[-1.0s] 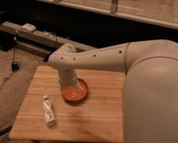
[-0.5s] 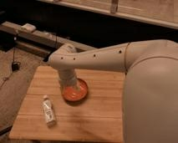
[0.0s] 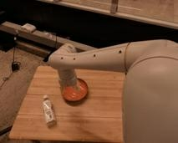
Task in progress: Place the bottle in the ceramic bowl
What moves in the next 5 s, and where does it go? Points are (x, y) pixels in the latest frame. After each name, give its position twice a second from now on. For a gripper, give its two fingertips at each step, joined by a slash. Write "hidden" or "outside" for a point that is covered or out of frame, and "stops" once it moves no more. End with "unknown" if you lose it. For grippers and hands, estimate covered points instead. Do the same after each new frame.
robot's right gripper: (63, 95)/(80, 93) (63, 95)/(80, 94) (63, 95)/(80, 94) (59, 99)/(76, 95) (46, 110)/(64, 103) (38, 117)/(56, 108) (33, 121)/(50, 110) (37, 118)/(53, 108) (38, 119)/(53, 109) (39, 119)/(54, 109) (42, 118)/(52, 111)

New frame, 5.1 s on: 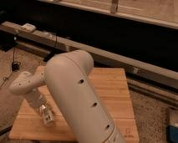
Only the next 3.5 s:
white plastic bottle: (46, 112) (46, 104) (46, 96) (53, 88) (62, 80) (70, 81) (74, 83) (76, 85)
robot's right gripper: (43, 117)/(51, 112) (42, 112)/(44, 112) (45, 100)/(46, 99) (55, 86)/(57, 86) (63, 81)/(64, 81) (69, 84)/(73, 83) (69, 86)/(83, 85) (69, 87)/(83, 86)

